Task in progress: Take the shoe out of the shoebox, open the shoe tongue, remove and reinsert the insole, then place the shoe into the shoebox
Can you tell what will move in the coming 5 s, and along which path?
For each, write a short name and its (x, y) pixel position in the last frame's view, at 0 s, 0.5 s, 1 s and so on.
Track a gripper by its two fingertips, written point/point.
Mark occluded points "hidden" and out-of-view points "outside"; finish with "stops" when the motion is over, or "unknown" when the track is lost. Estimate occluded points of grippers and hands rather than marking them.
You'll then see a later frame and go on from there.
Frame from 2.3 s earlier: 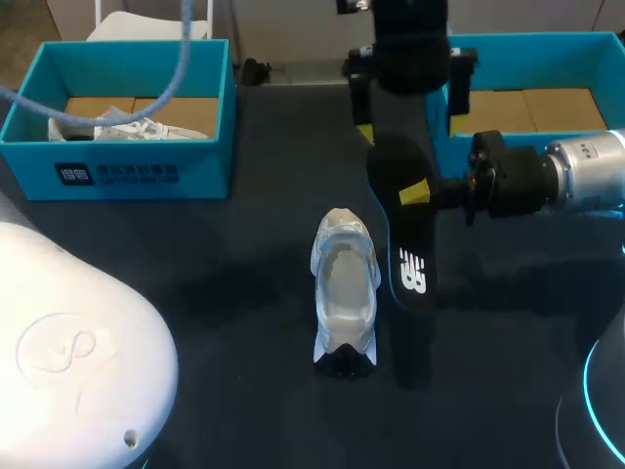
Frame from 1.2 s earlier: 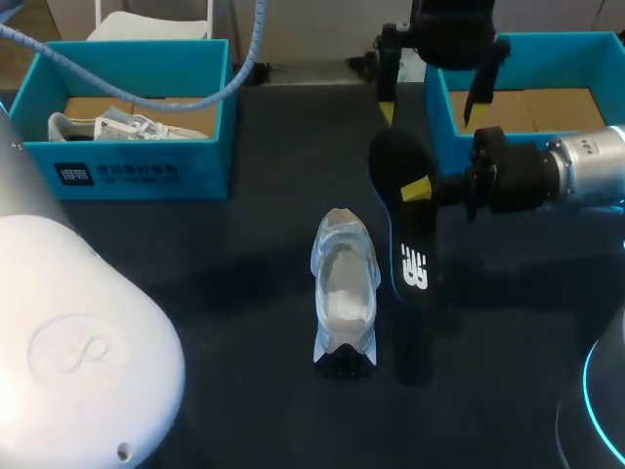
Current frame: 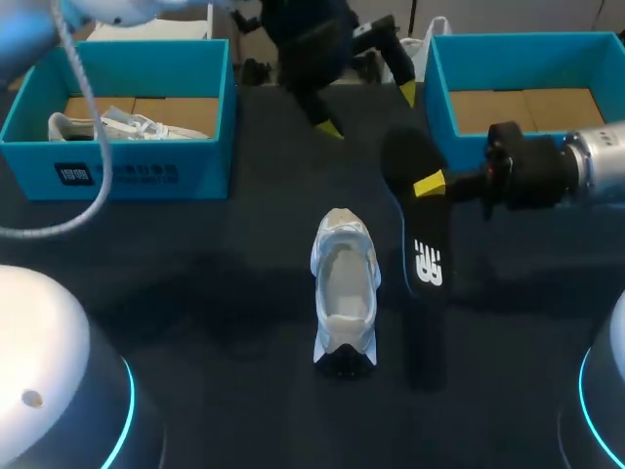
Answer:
black and blue insole: (418, 210) (422, 213) (418, 209) (421, 207) (424, 203) (419, 196) (407, 192) (400, 189) (397, 188) (394, 188) (392, 187)
robot's left gripper: (408, 103)/(346, 132) (403, 100)/(348, 136) (406, 85)/(359, 131) (377, 98)/(346, 144) (362, 113)/(344, 158) (361, 126)/(353, 171) (378, 133)/(373, 171) (388, 145)/(385, 166) (397, 147)/(395, 163) (399, 155)/(398, 158) (398, 153)/(398, 156)
robot's right gripper: (415, 194)/(415, 196) (418, 196)/(418, 198) (415, 194)/(415, 196) (418, 192)/(418, 194) (421, 188)/(421, 190) (417, 178)/(416, 180) (404, 174)/(404, 175) (394, 170)/(394, 172) (390, 170)/(389, 172) (389, 171)/(389, 173) (397, 168)/(396, 193)

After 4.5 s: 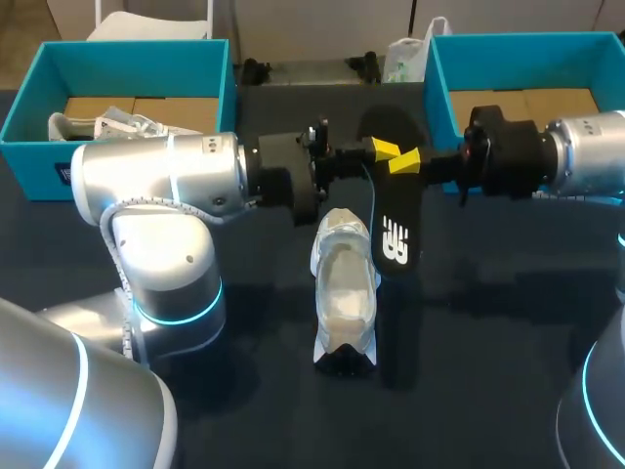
black and blue insole: (394, 188) (392, 187) (376, 187) (352, 188) (346, 181) (346, 181) (335, 167) (326, 160) (318, 183) (311, 207) (305, 226)
robot's left gripper: (399, 155)/(398, 158) (398, 153)/(398, 156) (382, 153)/(382, 156) (362, 159)/(361, 163) (356, 155)/(355, 159) (357, 155)/(356, 159) (356, 165)/(355, 169) (335, 161)/(335, 165) (318, 193)/(318, 197) (322, 229)/(322, 233) (323, 233)/(323, 236)
robot's right gripper: (389, 171)/(389, 173) (397, 168)/(396, 193) (432, 180)/(435, 217) (456, 199)/(467, 209) (460, 203)/(469, 202) (459, 203)/(468, 201) (459, 219)/(465, 199) (463, 218)/(467, 193) (455, 251)/(459, 203) (438, 287)/(430, 230) (431, 286)/(423, 230)

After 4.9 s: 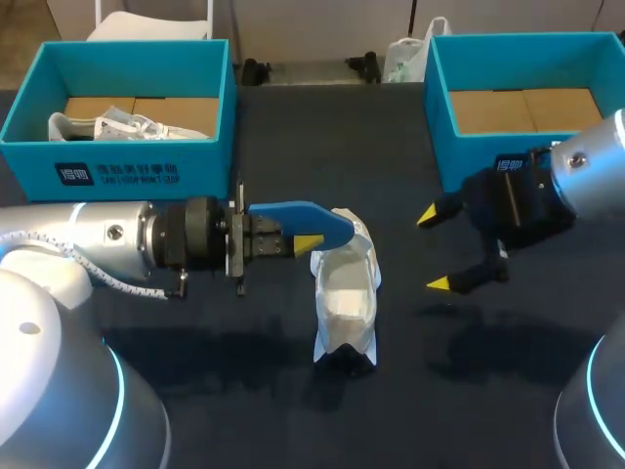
black and blue insole: (305, 226) (304, 226) (305, 227) (307, 230) (313, 236) (331, 256) (337, 270) (342, 280) (348, 285) (351, 289) (352, 289)
robot's left gripper: (323, 232)/(323, 236) (322, 233)/(322, 236) (322, 233)/(322, 236) (322, 232)/(322, 236) (329, 246)/(329, 250) (343, 262)/(343, 266) (344, 277)/(344, 280) (348, 289)/(348, 293) (351, 290)/(351, 294) stops
robot's right gripper: (432, 286)/(423, 231) (420, 295)/(415, 239) (406, 294)/(399, 241) (386, 301)/(381, 249) (380, 304)/(376, 253) stops

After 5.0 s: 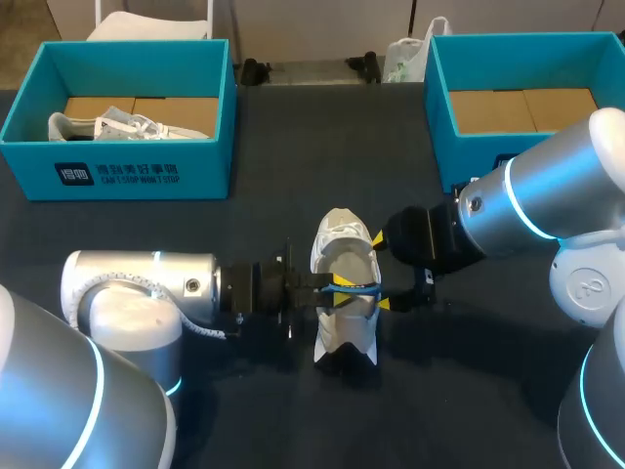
robot's left gripper: (354, 290)/(354, 293) (357, 278)/(358, 291) (351, 276)/(351, 296) (349, 297)/(349, 301) (349, 294)/(349, 297) (346, 285)/(346, 300) (345, 295)/(345, 303) (340, 298)/(340, 300) (347, 282)/(347, 300) (341, 301)/(341, 303) (347, 292)/(346, 306)

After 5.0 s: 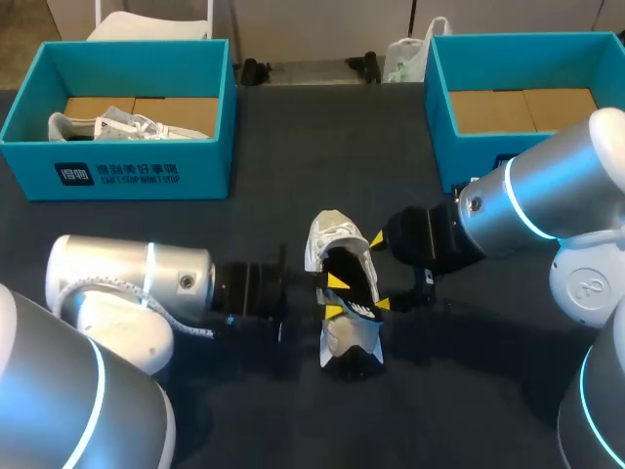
robot's left gripper: (347, 292)/(346, 306) (349, 306)/(348, 310) (345, 299)/(345, 301) (353, 297)/(352, 310) (348, 301)/(348, 303) (351, 282)/(349, 302) (338, 268)/(335, 294) (326, 242)/(310, 289) (323, 224)/(288, 275) (327, 226)/(282, 268) (328, 234)/(277, 268)
robot's right gripper: (380, 304)/(376, 253) (380, 304)/(376, 253) (380, 304)/(376, 253) (380, 304)/(376, 253) (380, 304)/(376, 253) (380, 304)/(376, 253) (380, 304)/(376, 253) (380, 304)/(376, 253) (391, 301)/(387, 250) (423, 289)/(421, 239) (461, 267)/(448, 218)

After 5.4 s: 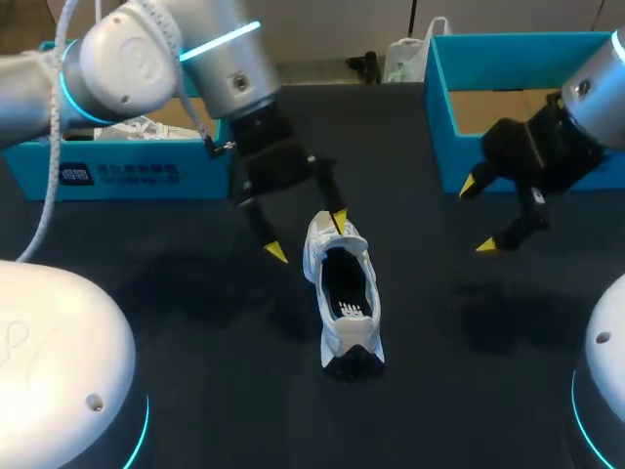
robot's left gripper: (338, 235)/(288, 259) (327, 247)/(316, 251) (327, 279)/(327, 279) (341, 297)/(340, 297) (351, 307)/(350, 307) (360, 310)/(360, 310) (360, 333)/(359, 333) (356, 317)/(355, 317) (349, 285)/(347, 285) (362, 277)/(324, 281) (364, 273)/(311, 276)

